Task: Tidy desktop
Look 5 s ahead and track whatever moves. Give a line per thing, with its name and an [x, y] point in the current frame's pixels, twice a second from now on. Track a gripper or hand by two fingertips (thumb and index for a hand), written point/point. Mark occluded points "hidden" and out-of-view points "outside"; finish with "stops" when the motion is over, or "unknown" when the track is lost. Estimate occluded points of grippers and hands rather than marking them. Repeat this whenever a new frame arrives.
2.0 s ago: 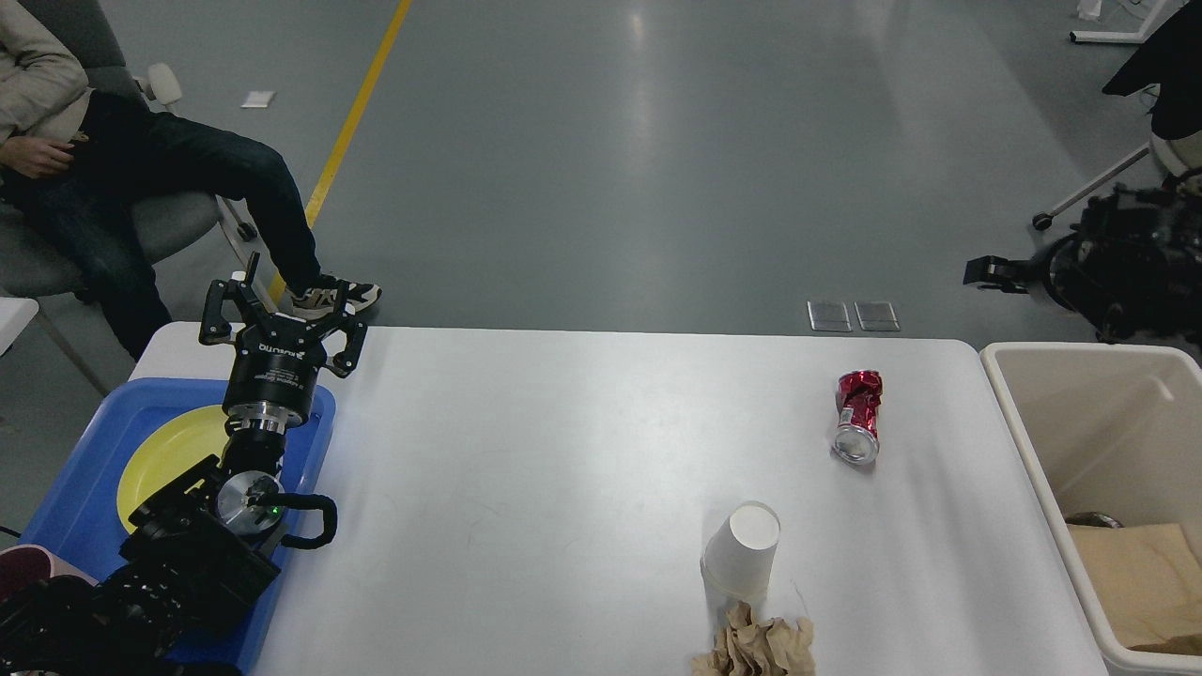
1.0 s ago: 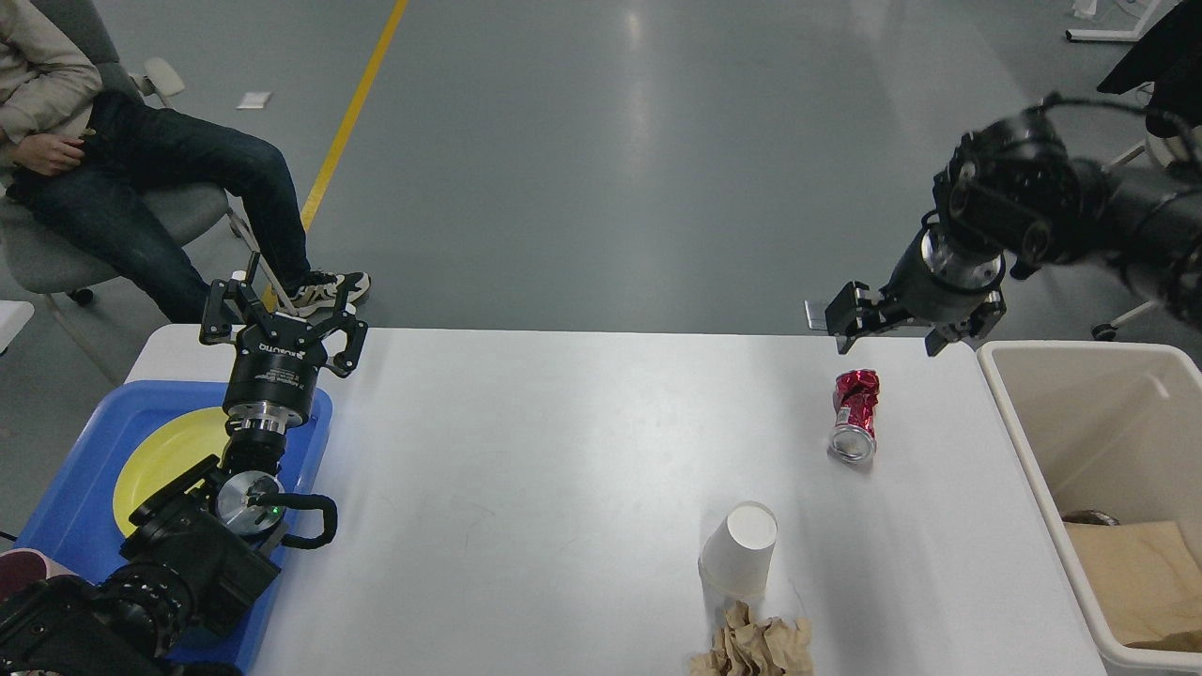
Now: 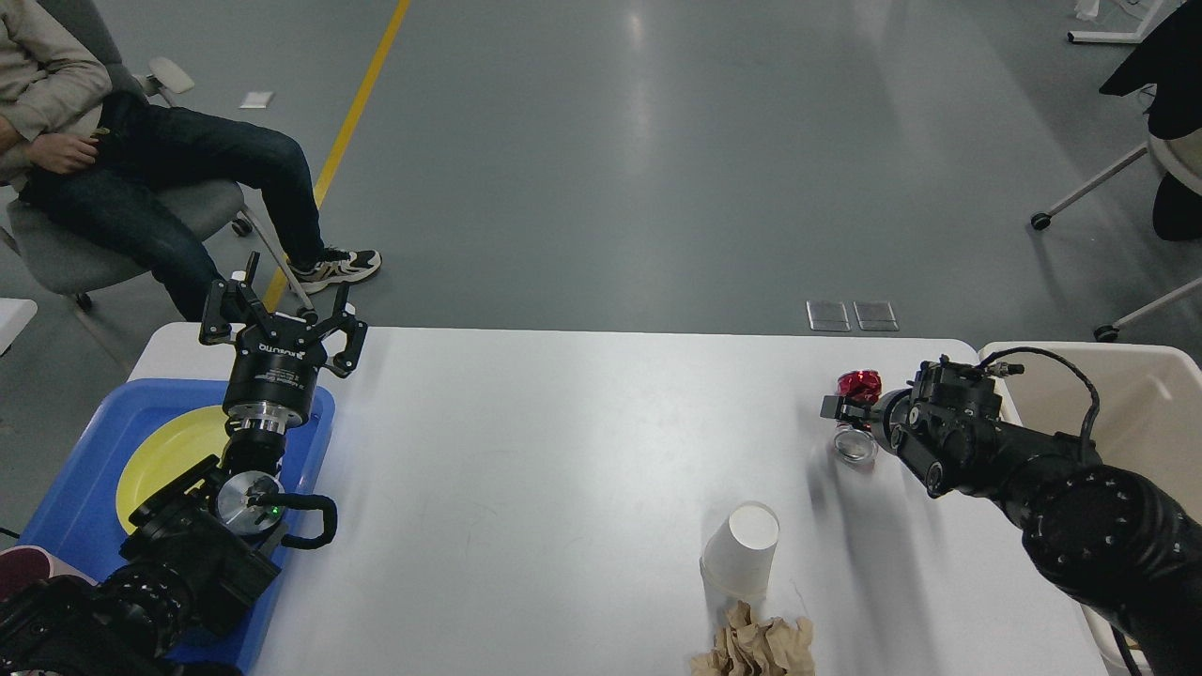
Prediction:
crushed red can: [858, 417] [858, 417] [858, 417] [860, 417] [879, 356] [950, 222] [1101, 357] hidden hidden hidden hidden
hand on the left: [17, 131]/[9, 146] [29, 143]/[20, 160] [37, 160]/[29, 179] [45, 175]/[37, 194] [52, 187]/[45, 207] [56, 195]/[47, 215] [56, 195]/[45, 216] [50, 192]/[42, 211] [28, 196]/[19, 213] outside outside
hand on the right: [94, 139]/[94, 156] [106, 145]/[104, 163] [112, 157]/[110, 178] [114, 172]/[116, 189] [120, 187]/[123, 202] [124, 191]/[129, 206] [124, 192]/[130, 207] [119, 189]/[125, 204] [99, 192]/[104, 207] [62, 208]/[65, 223] [31, 219]/[34, 234]
robot's right gripper: [840, 409]/[908, 426] [846, 415]/[906, 431] [843, 425]/[887, 439] [853, 428]/[879, 436] [876, 378]/[876, 378] [956, 222]/[956, 222] [1119, 355]/[1119, 355] [1119, 461]/[1199, 508] [1035, 344]/[1112, 377] [872, 293]/[957, 300] [753, 443]/[829, 448]

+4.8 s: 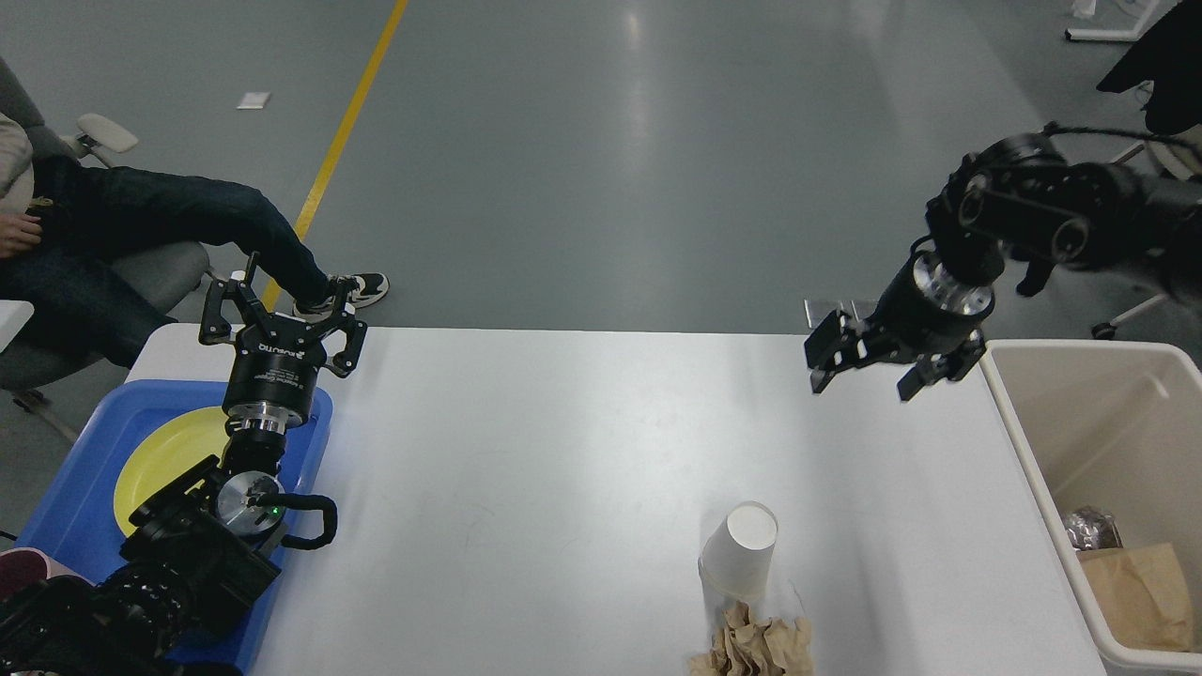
white paper cup: [740, 550] [740, 550] [744, 552] [747, 553] [747, 554] [749, 556] [750, 558] [753, 561] [773, 548] [826, 360] [988, 294]
robot's right gripper: [798, 405]/[876, 411] [724, 482]/[799, 483] [728, 527]/[803, 528] [726, 526]/[801, 528] [727, 521]/[802, 522] [732, 516]/[807, 519] [730, 534]/[805, 536] [737, 547]/[797, 550] [775, 551]/[775, 551] [812, 372]/[812, 372] [986, 234]/[986, 234]

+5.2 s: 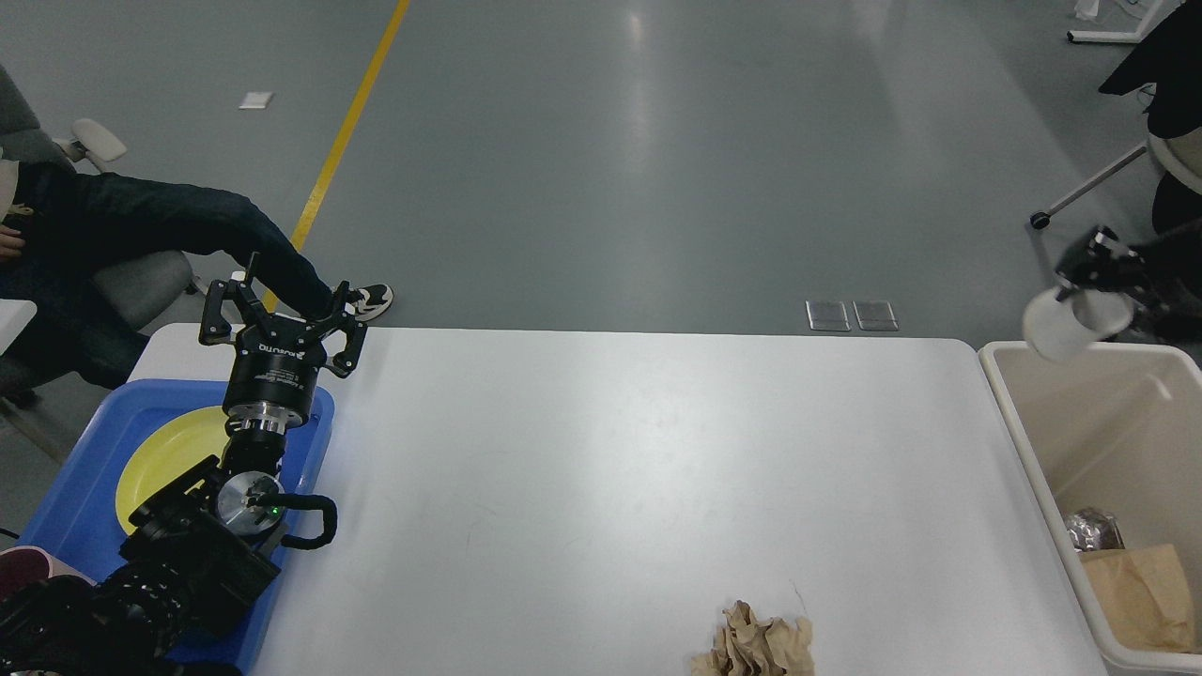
white paper cup: [1074, 321] [1127, 477] [1088, 568] stops
crumpled brown paper: [755, 646] [755, 646] [755, 646] [755, 646] [755, 646] [755, 646] [755, 646] [759, 648] [746, 648] [740, 624] [836, 408]
robot's right gripper: [1096, 330]/[1096, 330] [1149, 468]/outside [1048, 373]/[1127, 404] [921, 314]/[1012, 315] [834, 434]/[915, 443] [784, 602]/[864, 609] [760, 628]/[839, 641] [762, 648]/[841, 664] [772, 674]/outside [767, 667]/[767, 667] [849, 451]/[849, 451]

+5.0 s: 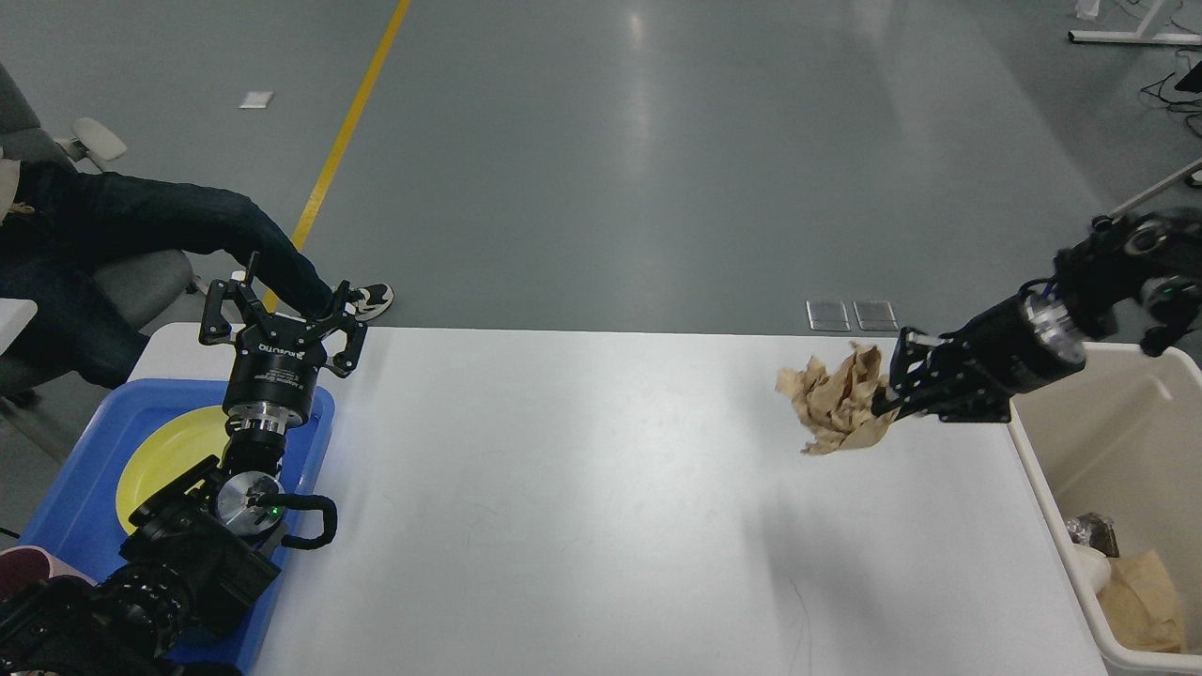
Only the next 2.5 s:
crumpled brown paper: [839, 400] [1030, 299] [1181, 408] [1108, 542] stops
robot's right gripper: [855, 440]/[855, 440] [1054, 315]/[1054, 315] [1194, 405]/outside [1167, 367]/outside [1094, 193]/[1078, 262] unknown

